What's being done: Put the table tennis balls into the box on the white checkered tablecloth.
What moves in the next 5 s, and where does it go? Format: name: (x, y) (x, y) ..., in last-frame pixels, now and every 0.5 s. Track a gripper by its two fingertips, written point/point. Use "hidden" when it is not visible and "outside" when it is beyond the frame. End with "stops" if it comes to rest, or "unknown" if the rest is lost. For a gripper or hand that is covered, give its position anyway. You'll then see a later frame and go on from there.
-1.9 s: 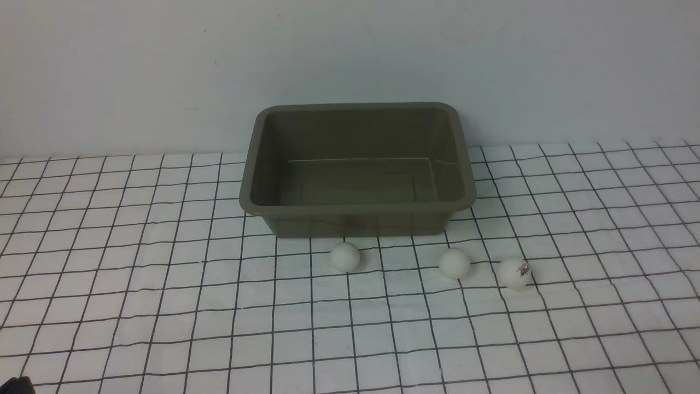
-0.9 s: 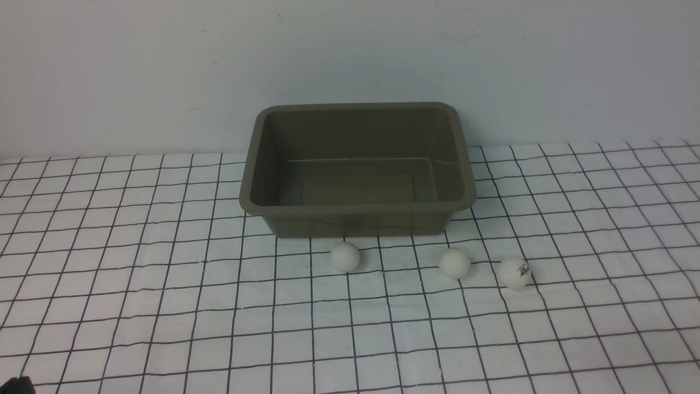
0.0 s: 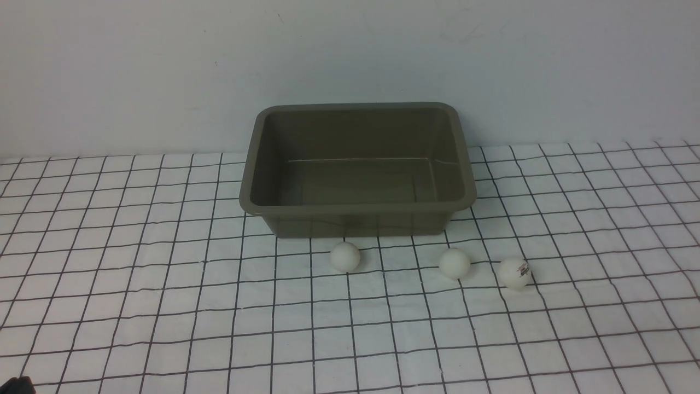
white ball with logo: (515, 273) (515, 273) (515, 273) (515, 273) (515, 273) (515, 273) (515, 273) (515, 273) (518, 268) (527, 253) (537, 237)
robot's right gripper: outside (668, 383)/outside outside outside outside outside (642, 132)/(686, 125) (548, 211)/(581, 205) (512, 260)/(541, 249) (501, 276)/(529, 265) (508, 274)/(533, 264)

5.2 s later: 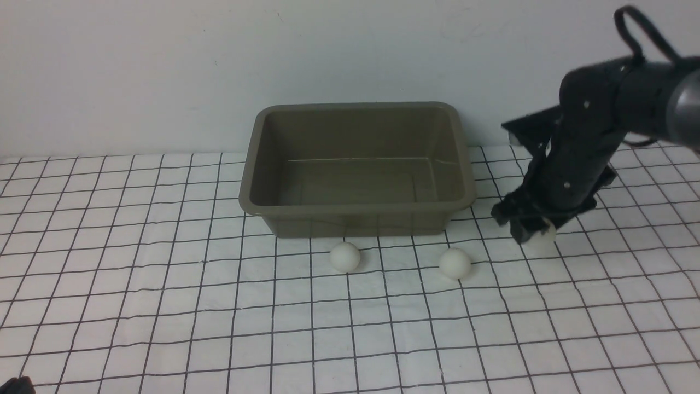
white ball with logo: (540, 232) (463, 172) (403, 198) (389, 179) (371, 161) (365, 156) (368, 158) (383, 158) (393, 162) (385, 176) (376, 191)
plain white ball: (454, 264) (454, 264) (454, 264) (454, 264) (454, 264) hidden (454, 264) hidden hidden hidden (382, 161)
robot's right gripper: (518, 225)/(545, 215) (394, 151)/(418, 140) (395, 171)/(423, 157) (450, 170)/(480, 156) (462, 280)/(489, 268) (447, 258)/(476, 245) (440, 264)/(473, 249) (437, 274)/(466, 261) (446, 279)/(470, 269) (405, 152)/(430, 140) (373, 170)/(401, 156)

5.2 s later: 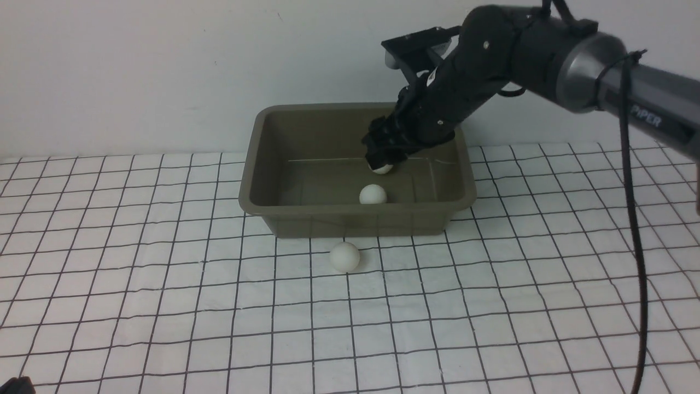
white ball with logo: (373, 197) (347, 188) (325, 186) (318, 192) (327, 198) (337, 203) (351, 200) (361, 197) stops
robot's left gripper: (24, 386)/(25, 386) (25, 386)/(25, 386) (25, 386)/(25, 386) (25, 386)/(25, 386) (25, 386)/(25, 386) (25, 386)/(25, 386) (25, 386)/(25, 386) (25, 386)/(25, 386) (25, 386)/(25, 386) (26, 387)/(26, 387) outside
robot's right gripper: (373, 162)/(402, 150) (352, 195)/(378, 187) (418, 152)/(419, 151) (603, 223)/(603, 223) (669, 300)/(669, 300) outside outside outside stops

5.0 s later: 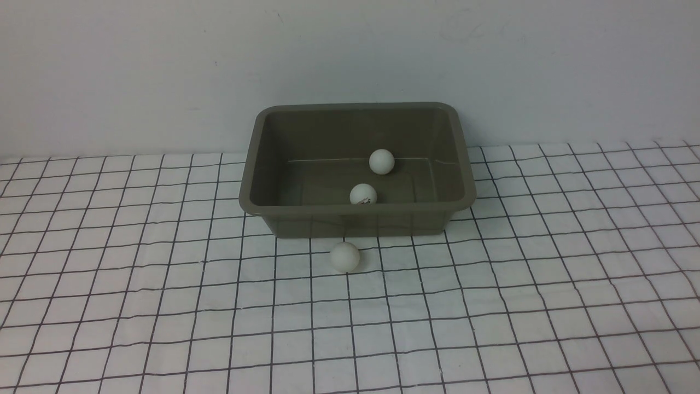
robot's left gripper: outside outside (86, 269)/(87, 269) (216, 242)/(216, 242) (278, 331)/(278, 331) (328, 303)/(328, 303) (338, 260)/(355, 268) (330, 263)/(371, 284) (321, 250)/(361, 270) (331, 247)/(369, 267) (330, 250)/(364, 267)

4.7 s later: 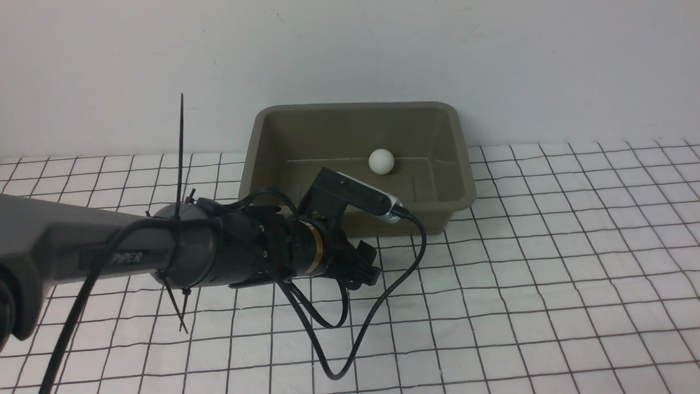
white ball with logo: hidden (363, 197) (363, 197) (363, 197) (353, 197) (326, 198) (299, 198) stops
plain white ball: hidden hidden hidden hidden hidden hidden (400, 180) (399, 185) (394, 192) (387, 192) (382, 190)
robot's left gripper: (334, 249)/(371, 269) (320, 251)/(343, 262) (304, 251)/(328, 262) (313, 220)/(342, 237) (332, 141)/(357, 155) (324, 140)/(360, 159) (215, 65)/(215, 65) outside outside outside outside

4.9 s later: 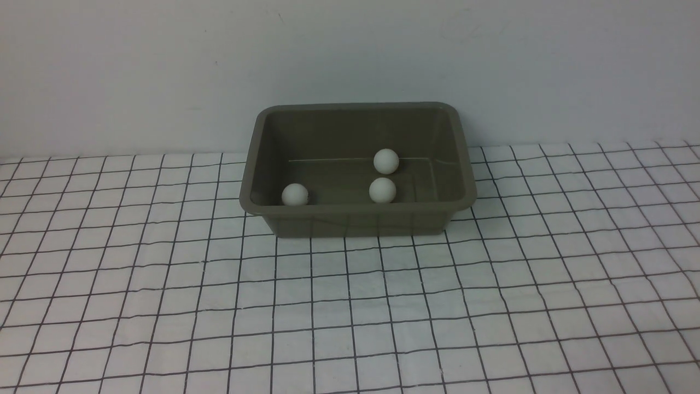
robot's left gripper: outside outside outside outside (10, 375)/(10, 375) stops

